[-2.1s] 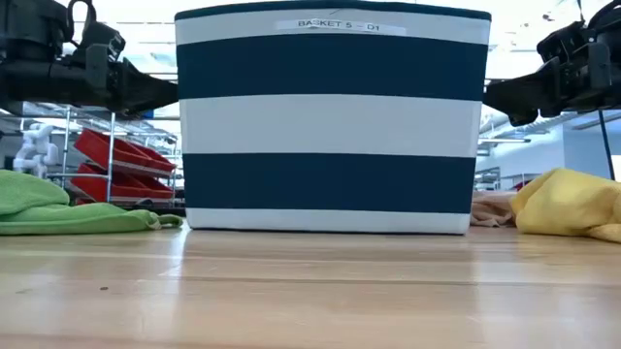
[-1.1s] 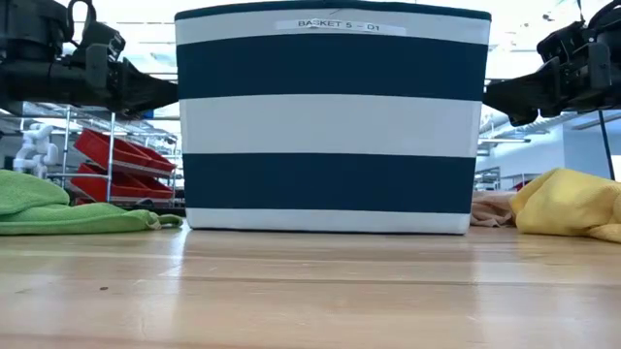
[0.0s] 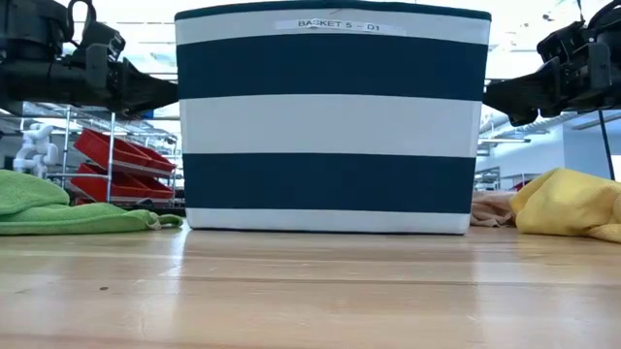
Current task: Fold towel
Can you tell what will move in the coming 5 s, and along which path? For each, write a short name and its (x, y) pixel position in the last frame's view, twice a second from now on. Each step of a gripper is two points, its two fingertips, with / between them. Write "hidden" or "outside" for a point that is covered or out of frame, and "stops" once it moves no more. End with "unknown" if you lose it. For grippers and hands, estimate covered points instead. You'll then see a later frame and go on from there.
navy and white striped basket: (332, 118) (332, 118) (332, 118) (332, 118) (332, 118) (332, 118) (332, 118) (332, 118) (332, 118) (341, 119) (350, 118)
robot's left gripper: (184, 91)/(182, 85) (184, 91)/(182, 85) (184, 91)/(182, 85) (184, 92)/(182, 84) (183, 97)/(182, 79) (181, 115)/(182, 101) (189, 23)/(185, 5) outside (244, 13)/(244, 3) (249, 34)/(248, 20) outside

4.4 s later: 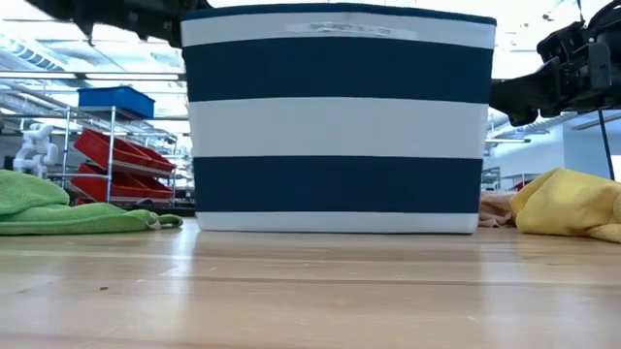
navy and white striped basket: (339, 119) (350, 118) (350, 118) (350, 118) (350, 118) (350, 118) (350, 118) (360, 112) (338, 115) (318, 120) (318, 120)
robot's left gripper: (250, 53)/(250, 41) outside outside outside outside outside outside outside outside outside outside
robot's right gripper: (485, 92)/(476, 99) (485, 93)/(476, 100) (485, 93)/(476, 100) (485, 93)/(476, 100) (485, 93)/(476, 100) (485, 95)/(476, 99) (484, 81)/(476, 90) (495, 14)/(488, 28) (479, 102)/(475, 113) outside/(492, 8) outside

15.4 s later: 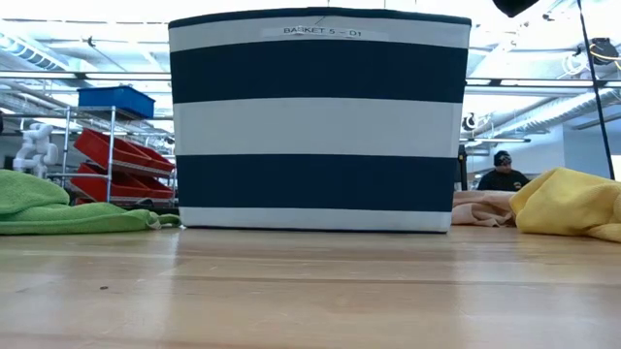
navy and white striped basket: (318, 120) (318, 120) (318, 120) (318, 120) (318, 120) (328, 119) (360, 122) (376, 125) stops
yellow towel: (572, 205) (572, 205) (572, 205) (572, 205) (572, 205) (572, 205) (572, 205) (572, 205) (571, 204) (556, 161) (549, 142)
robot's left gripper: outside outside outside outside outside (323, 14)/outside outside outside (339, 13)/outside outside (426, 25)/(429, 24)
robot's right gripper: outside outside outside (555, 16)/(535, 39) (591, 128)/(581, 141) outside outside outside outside (561, 83)/(561, 84) (566, 36)/(566, 36)

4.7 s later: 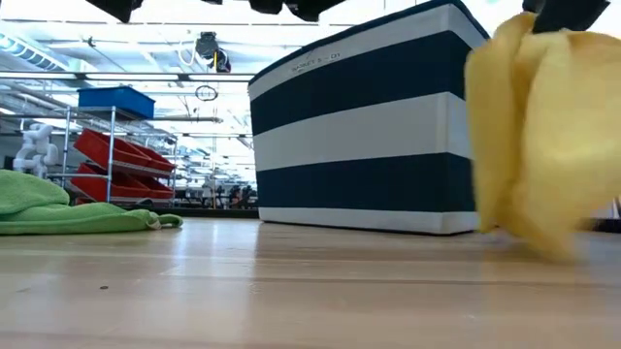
yellow towel: (546, 132) (550, 148) (551, 153) (555, 150) (560, 146) (561, 145) (545, 143) (506, 118) (500, 48) (322, 167) (319, 165)
robot's left gripper: outside outside (540, 7)/(545, 13) (521, 53)/(515, 61) (517, 58)/(512, 66) (518, 57)/(517, 58) (461, 49)/(461, 49) outside outside (334, 2)/(334, 2) (326, 8)/(326, 8)
robot's right gripper: (539, 37)/(539, 37) (588, 37)/(588, 37) (610, 46)/(610, 46) (612, 45)/(612, 45) (591, 13)/(591, 13) (580, 7)/(580, 7) outside outside outside outside/(574, 0) (437, 135)/(394, 136)

